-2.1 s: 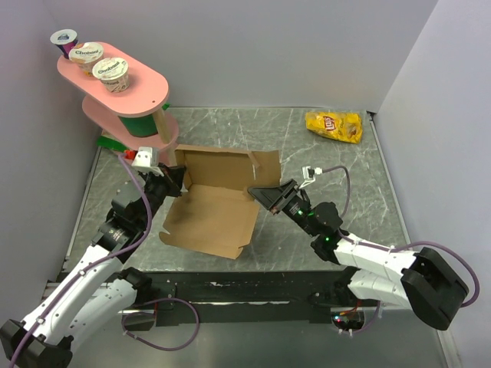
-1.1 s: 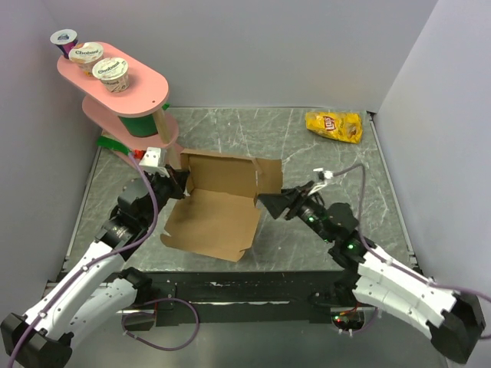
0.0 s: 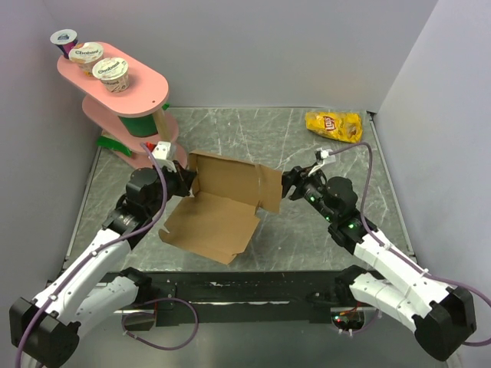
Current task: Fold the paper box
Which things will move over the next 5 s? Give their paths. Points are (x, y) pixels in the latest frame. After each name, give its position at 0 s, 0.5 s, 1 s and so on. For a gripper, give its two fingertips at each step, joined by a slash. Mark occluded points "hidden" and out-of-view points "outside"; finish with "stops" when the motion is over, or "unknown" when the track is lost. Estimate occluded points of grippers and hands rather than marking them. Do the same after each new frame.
robot's left gripper: (194, 172)/(194, 172) (191, 172)/(191, 172) (195, 175)/(195, 175) (193, 175)/(193, 175) (197, 175)/(197, 175) (192, 176)/(192, 176) (194, 178)/(194, 178) (191, 180)/(191, 180) (194, 182)/(194, 182) (199, 186)/(199, 186) (201, 187)/(201, 187)
robot's right gripper: (268, 176)/(283, 173) (258, 181)/(274, 179) (249, 174)/(271, 176) (270, 187)/(287, 189) (271, 193)/(282, 190) (273, 190)/(280, 189) (262, 191)/(269, 190) (254, 189)/(262, 189) (256, 191)/(264, 191) (264, 194)/(278, 196) (270, 206)/(282, 209)

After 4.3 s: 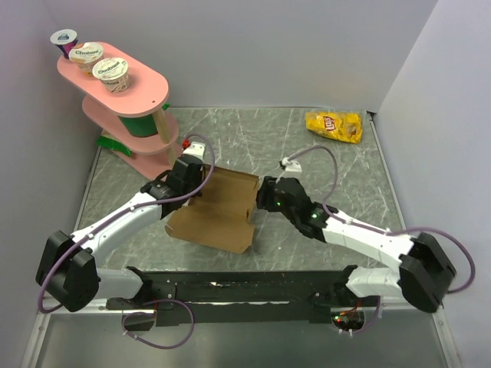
brown cardboard box: (216, 209) (220, 209) (224, 210) (228, 211) (229, 210) (231, 209) (231, 207) (236, 205) (235, 204) (231, 204) (227, 203)
robot's left gripper: (194, 183)/(194, 183) (201, 187)/(201, 187) (201, 185)/(201, 185) (202, 185)/(202, 185) (202, 185)/(202, 185) (201, 184)/(201, 184) (200, 183)/(200, 183) (202, 184)/(202, 184) (201, 183)/(201, 183) (195, 180)/(195, 180) (198, 173)/(198, 173)
robot's right gripper: (256, 194)/(268, 195) (267, 202)/(281, 204) (274, 206)/(285, 208) (276, 205)/(286, 206) (275, 205)/(281, 206) (275, 198)/(275, 198) (271, 194)/(271, 194) (271, 192)/(271, 192) (267, 189)/(268, 189) (282, 166)/(301, 168) (284, 190)/(297, 191)

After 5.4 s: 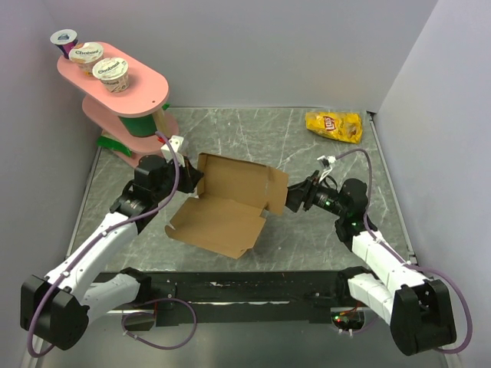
brown cardboard box: (226, 204) (219, 205) (216, 206) (214, 205) (222, 206) (223, 208) (231, 210) (236, 218) (234, 221) (232, 216) (228, 211)
robot's left gripper: (202, 173)/(202, 173) (202, 175)/(202, 175) (201, 175)/(201, 175) (200, 175)/(200, 175) (201, 177)/(201, 177) (199, 179)/(199, 179) (201, 192)/(201, 192) (202, 205)/(202, 205) (204, 209)/(204, 209) (205, 208)/(205, 208) (205, 199)/(205, 199)
robot's right gripper: (274, 195)/(282, 189) (266, 200)/(272, 191) (257, 201)/(264, 193) (253, 197)/(261, 189) (251, 198)/(259, 190) (248, 195)/(259, 190) (250, 190)/(266, 190) (248, 199)/(267, 198) (241, 204)/(264, 201) (239, 204)/(264, 203) (252, 163)/(275, 162)

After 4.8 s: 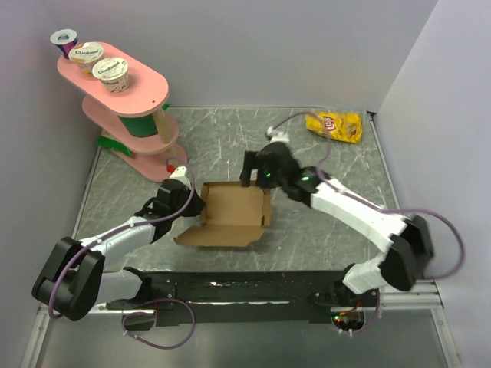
brown cardboard box: (229, 215) (227, 204) (225, 199) (222, 203) (218, 207) (215, 208) (219, 211) (228, 218) (229, 215) (231, 211) (234, 208)
robot's left gripper: (204, 203)/(204, 203) (204, 189)/(204, 189) (205, 186)/(205, 186) (204, 191)/(204, 191) (202, 193)/(202, 193) (198, 194)/(198, 194) (195, 197)/(195, 197) (198, 207)/(198, 207) (200, 213)/(200, 213) stops
robot's right gripper: (241, 178)/(266, 178) (286, 168)/(297, 168) (280, 188)/(282, 184) (267, 194)/(267, 189) (257, 194)/(258, 190) (251, 195)/(255, 192) (247, 195)/(255, 193) (251, 205)/(261, 205) (256, 208)/(267, 207) (267, 204)/(278, 204) (271, 204)/(272, 204)

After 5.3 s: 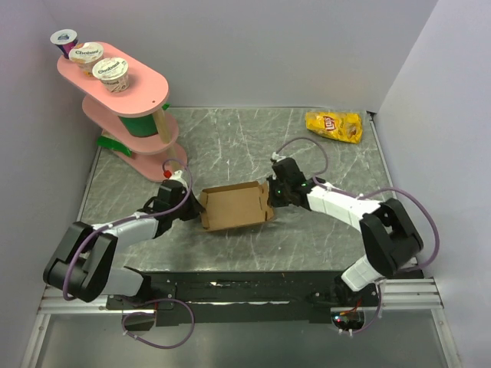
brown cardboard box: (236, 206) (236, 206) (237, 207) (236, 208) (234, 208) (230, 210) (227, 213) (229, 221) (230, 224) (232, 224) (233, 227)
robot's left gripper: (204, 210)/(204, 210) (204, 210)/(204, 210) (206, 209)/(206, 209) (206, 200)/(206, 200) (205, 201)/(205, 201) (204, 202)/(204, 202) (204, 205)/(204, 205) (203, 211)/(203, 211) (203, 214)/(203, 214) (202, 219)/(202, 219) (203, 218)/(203, 218)
robot's right gripper: (269, 203)/(269, 203) (271, 203)/(271, 203) (266, 205)/(282, 202) (291, 169)/(308, 172) (280, 198)/(294, 200) (272, 194)/(284, 198) (260, 199)/(271, 202) (256, 209)/(263, 212) (253, 213)/(261, 214) (248, 213)/(259, 213) (248, 214)/(259, 215)

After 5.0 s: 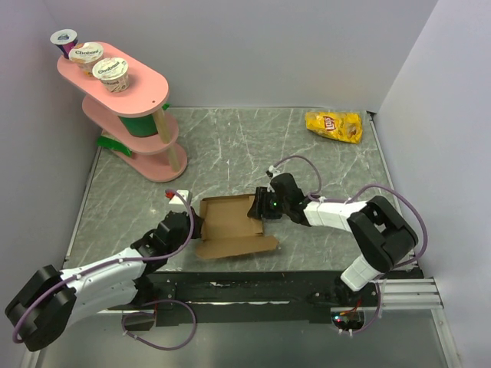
brown cardboard box: (233, 227) (240, 231) (245, 232) (242, 238) (234, 247) (235, 243) (234, 244) (234, 244) (235, 243) (236, 243) (236, 239)
robot's left gripper: (203, 218)/(203, 218) (206, 212)/(206, 212) (210, 211)/(210, 211) (208, 216)/(208, 216) (206, 220)/(206, 220) stops
robot's right gripper: (248, 214)/(259, 215) (256, 210)/(265, 209) (262, 211)/(268, 209) (263, 213)/(268, 211) (263, 214)/(276, 207) (289, 214)/(298, 212) (282, 227)/(286, 225) (270, 232)/(274, 230) (264, 229)/(271, 228) (259, 228)/(268, 228) (263, 227)/(266, 227)

